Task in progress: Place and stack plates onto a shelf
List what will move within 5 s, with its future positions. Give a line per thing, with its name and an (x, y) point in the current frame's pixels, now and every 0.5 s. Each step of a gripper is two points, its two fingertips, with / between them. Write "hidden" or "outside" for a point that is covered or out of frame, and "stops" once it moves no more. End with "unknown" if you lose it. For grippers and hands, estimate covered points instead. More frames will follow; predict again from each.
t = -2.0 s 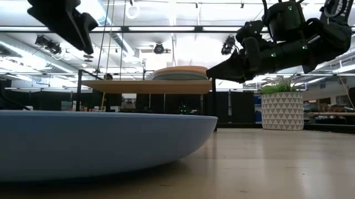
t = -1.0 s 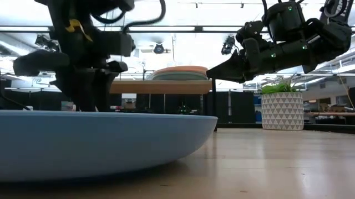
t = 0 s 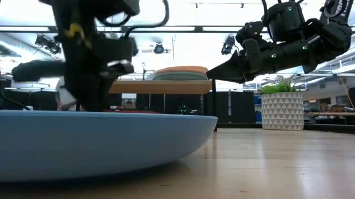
red plate: (126, 120) (138, 50) (123, 43) (117, 53) (119, 68) (121, 74) stops
robot's left gripper: (101, 121)/(101, 121) (112, 38)/(112, 37) (109, 22)/(109, 22) (114, 46)/(114, 46) (114, 66)/(114, 66) (113, 69)/(113, 70) (115, 61)/(113, 62) (105, 53)/(104, 50) (71, 93)/(72, 91) (59, 116)/(59, 119) (56, 128)/(55, 130)

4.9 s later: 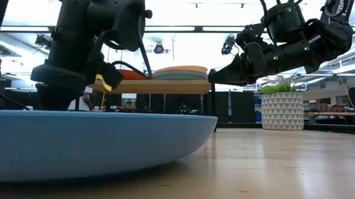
dark green plate: hidden (53, 107) (96, 49) (124, 30) (123, 52) (122, 68) (123, 72) stops
robot's left gripper: (55, 126)/(54, 129) (58, 114)/(58, 114) (108, 11)/(108, 11) (125, 15)/(125, 15) (120, 51)/(120, 51) (122, 59)/(122, 59) (124, 54)/(123, 54) (117, 37)/(114, 31) (104, 108)/(104, 104) (108, 120)/(108, 116) (108, 126)/(107, 125)

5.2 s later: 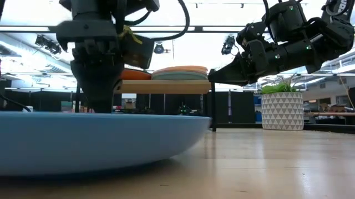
blue plate: (90, 140) (119, 67) (133, 48) (133, 58) (129, 63) (125, 68) stops
robot's left gripper: (108, 122)/(108, 122) (126, 42)/(126, 42) (122, 41)/(122, 41) (114, 60)/(114, 60) (110, 61)/(112, 61) (129, 34)/(126, 30) (78, 71)/(66, 63) (30, 98)/(6, 89) outside outside (97, 29)/(97, 29)

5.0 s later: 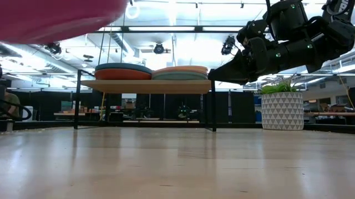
pink plate: (53, 15) (103, 37) (130, 55) (126, 65) hidden hidden hidden hidden hidden hidden hidden
robot's left gripper: (97, 29)/(97, 29) (117, 26)/(117, 26) (109, 59)/(109, 59) (108, 64)/(110, 63) (123, 38)/(125, 31) (113, 22)/(109, 14) (103, 25)/(100, 18) (102, 19)/(100, 13) (89, 15)/(87, 12) (85, 16)/(83, 13) (86, 16)/(83, 13)
robot's right gripper: (209, 75)/(209, 77) (209, 75)/(209, 77) (209, 75)/(209, 77) (209, 75)/(209, 77) (209, 75)/(209, 77) (232, 66)/(231, 68) (245, 48)/(245, 51) (247, 44)/(247, 44) (264, 42)/(263, 42) (264, 52)/(264, 52) (264, 52)/(264, 52)

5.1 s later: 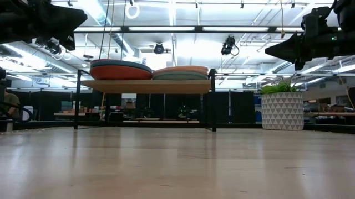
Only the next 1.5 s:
robot's left gripper: (86, 16)/(83, 13) (90, 25)/(87, 22) (92, 34)/(90, 31) (92, 34)/(90, 31)

